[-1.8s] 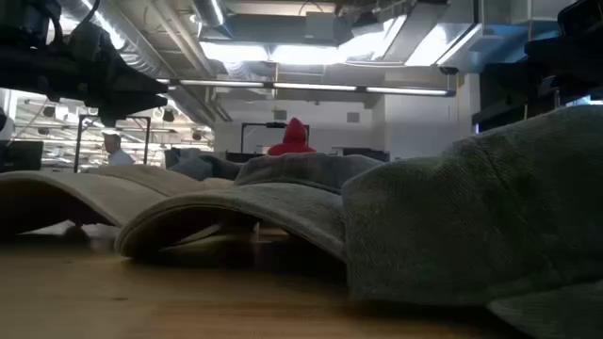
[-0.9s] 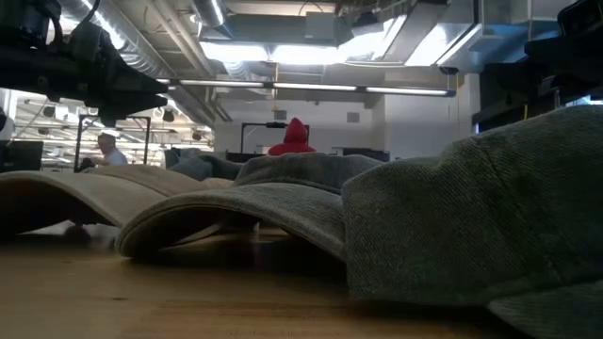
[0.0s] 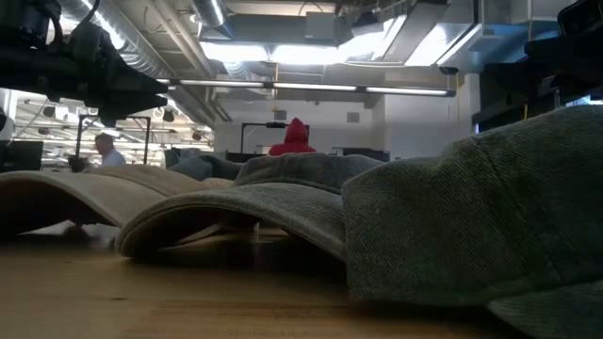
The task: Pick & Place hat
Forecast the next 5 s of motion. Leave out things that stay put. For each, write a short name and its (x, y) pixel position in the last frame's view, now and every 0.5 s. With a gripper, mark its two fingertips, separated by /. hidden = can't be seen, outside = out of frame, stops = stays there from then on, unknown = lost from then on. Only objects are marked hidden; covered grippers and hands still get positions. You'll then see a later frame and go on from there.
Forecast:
robot's right gripper: (524, 48)/(484, 69) (524, 49)/(484, 70) (473, 82)/(467, 94) (473, 82)/(467, 94) (473, 83)/(467, 94) (473, 82)/(467, 95) (478, 54)/(468, 79) (485, 40)/(469, 74) (459, 22)/(448, 56) (386, 39)/(385, 61) (334, 118)/(331, 135)

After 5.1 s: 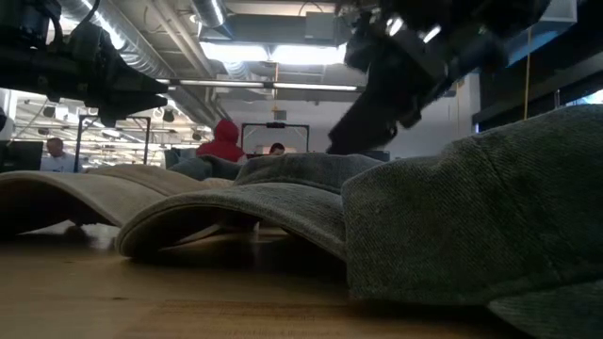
gray denim cap: (271, 204) (271, 204) (281, 207) (334, 199) (363, 101) (378, 79) (382, 126) (373, 147) (372, 150) (371, 153) (368, 155)
robot's right gripper: (332, 138)/(328, 155) (344, 231)/(335, 233) (344, 248)/(341, 246) (373, 181)/(371, 181) (377, 32)/(378, 32) (379, 22)/(380, 20) (379, 92)/(380, 89) (366, 113)/(366, 110) (372, 111)/(372, 107) (365, 112)/(363, 107) (367, 128)/(365, 123)

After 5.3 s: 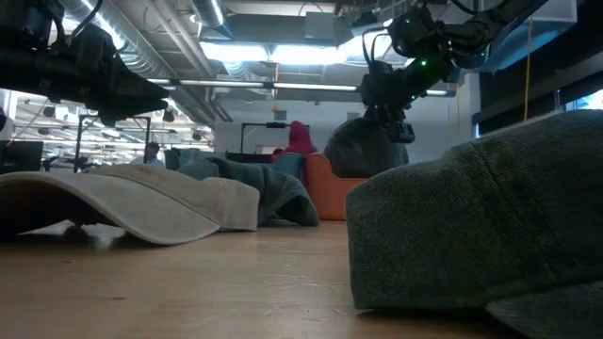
gray denim cap: (367, 156) (367, 150) (367, 154) (367, 159) (368, 165) (368, 174) stops
dark green cap: (502, 228) (502, 228) (502, 228) (502, 228) (502, 228) (502, 228) (502, 228) (502, 228) (500, 227) (497, 226) (487, 220)
robot's right gripper: (364, 124)/(363, 119) (365, 115)/(364, 109) (365, 117)/(364, 105) (362, 106)/(363, 92) (370, 114)/(373, 101) (338, 82)/(344, 71) (363, 36)/(349, 59) (446, 59)/(408, 90) (523, 228)/(471, 235) (508, 260)/(479, 256) (452, 263)/(448, 261)

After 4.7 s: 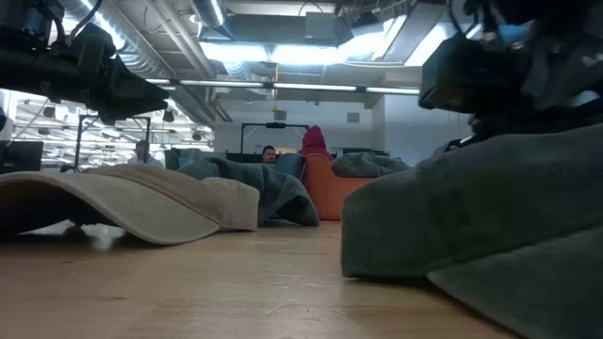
dark green cap: (496, 225) (480, 215) (446, 165) (403, 97) (399, 103) (394, 108) (386, 108) (372, 99) (374, 116) (371, 132) (366, 142)
robot's right gripper: (484, 271)/(466, 266) (445, 247)/(441, 245) (417, 100)/(417, 100) (381, 18)/(381, 18) (384, 46)/(384, 46) (370, 64)/(370, 64) (364, 58)/(364, 58) (359, 51)/(359, 51) (355, 63)/(355, 63) (355, 89)/(355, 89) (347, 96)/(347, 96)

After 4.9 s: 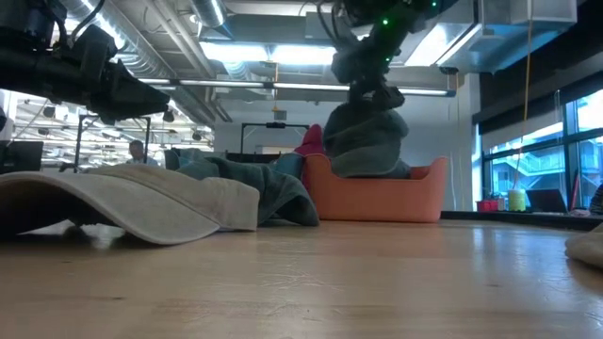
dark green cap: (366, 142) (369, 143) (369, 144) (366, 146) (366, 150) (366, 153) (367, 157) stops
robot's right gripper: (350, 100)/(350, 100) (354, 100)/(354, 100) (363, 106)/(363, 106) (363, 108)/(363, 108) (367, 119)/(367, 119) (364, 123)/(363, 122) (369, 123)/(365, 115) (359, 80)/(358, 77) (429, 39)/(410, 62) (563, 95)/(550, 110) outside

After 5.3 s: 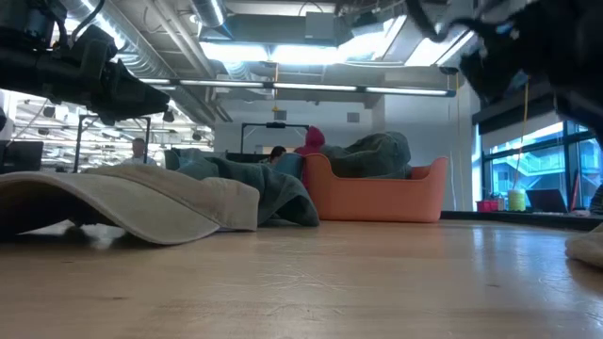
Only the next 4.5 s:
tan cap: (590, 247) (584, 245) (573, 243) (512, 179) (444, 133) (369, 100) (374, 102) (370, 102) (342, 96) (308, 89)
robot's left gripper: (168, 109)/(169, 102) (168, 109)/(169, 102) (168, 109)/(169, 101) (174, 73)/(168, 60) (221, 33)/(211, 20) (293, 11)/outside (321, 16)/(310, 5) (316, 5)/outside (314, 9)/(313, 7) (299, 8)/(298, 7)
robot's right gripper: outside outside (577, 276)/(575, 274) (448, 154)/(448, 154) (354, 31)/(354, 32) (327, 11)/(326, 12) (329, 18)/(328, 18) (325, 17)/(325, 17) (319, 31)/(315, 35) (360, 11)/(358, 21)

